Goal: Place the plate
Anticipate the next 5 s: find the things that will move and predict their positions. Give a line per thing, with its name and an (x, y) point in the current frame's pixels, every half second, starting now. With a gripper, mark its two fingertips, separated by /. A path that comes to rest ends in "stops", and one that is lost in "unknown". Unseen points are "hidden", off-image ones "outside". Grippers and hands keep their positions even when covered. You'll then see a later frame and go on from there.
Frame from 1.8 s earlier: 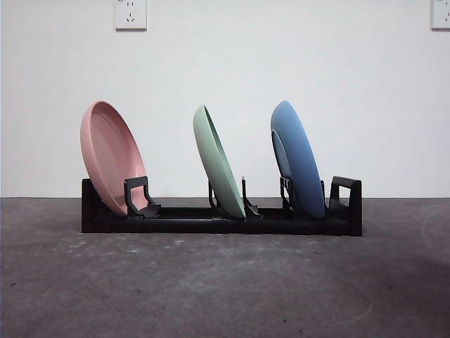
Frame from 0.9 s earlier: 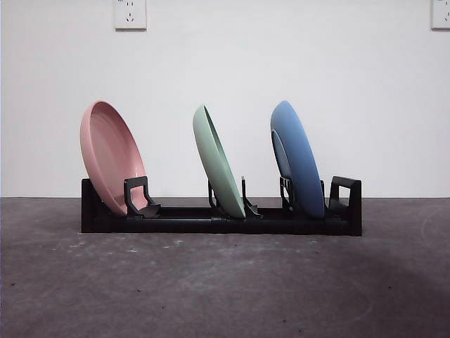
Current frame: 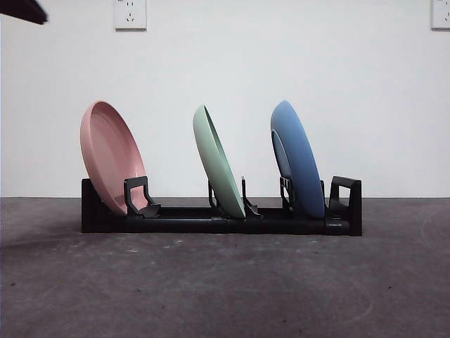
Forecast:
blue plate: (297, 159) (297, 159) (297, 159) (297, 159) (297, 159) (297, 159) (297, 159) (297, 159) (297, 160) (295, 137) (301, 81)
left gripper: (46, 21)/(95, 0) (65, 20)/(113, 0) (80, 22)/(125, 0) (71, 27)/(117, 0) (57, 10)/(105, 0) outside outside outside outside outside outside
right gripper: outside outside outside outside (328, 2)/(371, 39) (282, 23)/(322, 76) (267, 69)/(302, 108) (269, 95)/(292, 115) (274, 106)/(284, 109) (276, 83)/(284, 83) (283, 21)/(292, 21)

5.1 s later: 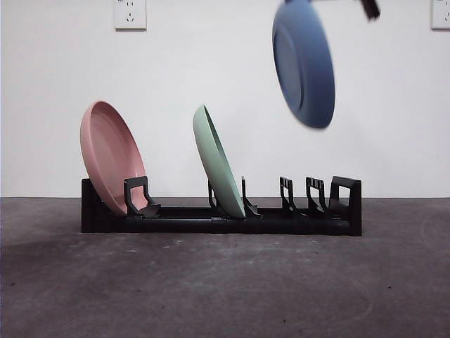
blue plate: (304, 62) (309, 26) (304, 35) (276, 175) (257, 263) (253, 272) stops
left gripper: outside outside outside outside outside outside (27, 67)/(87, 28) (47, 81)/(101, 91) (65, 95)/(110, 124) (78, 103)/(104, 123) (92, 107)/(101, 115)
right gripper: (285, 1)/(295, 0) outside outside outside (175, 281)/(210, 250) (177, 197)/(247, 185) (259, 37)/(315, 89) outside outside outside outside

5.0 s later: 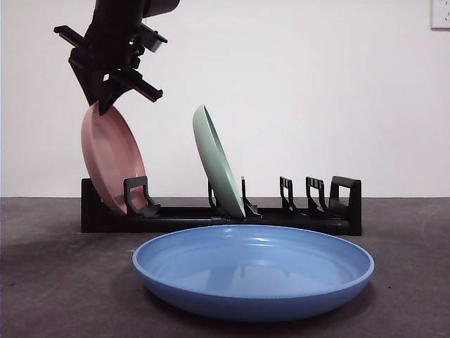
pink plate: (114, 158) (112, 157) (108, 141) (119, 84) (117, 42) (147, 19) (170, 58) (209, 167) (248, 227) (256, 241) (252, 255)
left gripper: (92, 107)/(101, 115) (93, 103)/(99, 110) (93, 86)/(99, 94) (87, 35)/(93, 42) (70, 0)/(75, 7) outside (100, 56)/(114, 54) (132, 148)/(146, 144) (164, 201)/(177, 198) (170, 214)/(184, 212) (168, 217)/(194, 207)

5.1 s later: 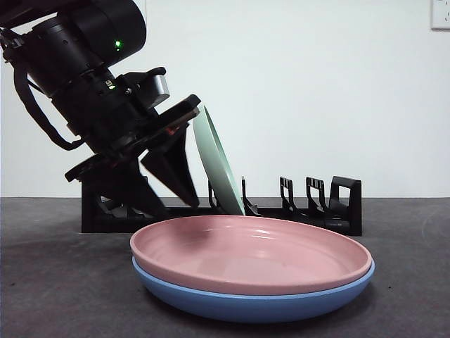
green plate: (219, 161) (219, 161) (219, 161) (219, 161) (219, 161) (219, 161) (219, 161) (219, 161) (217, 147) (228, 109) (249, 61)
left gripper: (167, 218)/(196, 206) (131, 163)/(193, 129) outside outside outside outside outside outside outside outside outside
right gripper: outside outside outside outside (200, 9)/(238, 57) (184, 68)/(220, 107) (186, 97)/(215, 124) (191, 110)/(209, 124) (192, 98)/(203, 99) (201, 54)/(211, 53) (211, 1)/(221, 0)

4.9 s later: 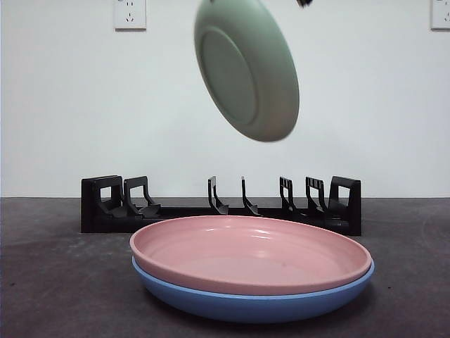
green plate: (247, 66) (268, 33) (250, 8) (258, 89) (271, 201) (250, 226) (254, 245) (255, 249) stops
right gripper: (211, 1)/(221, 0) outside outside (193, 63)/(205, 51) (205, 196)/(216, 183) (180, 231)/(195, 215) (185, 249)/(229, 207) (200, 160)/(270, 132) (313, 0)/(374, 11) outside outside

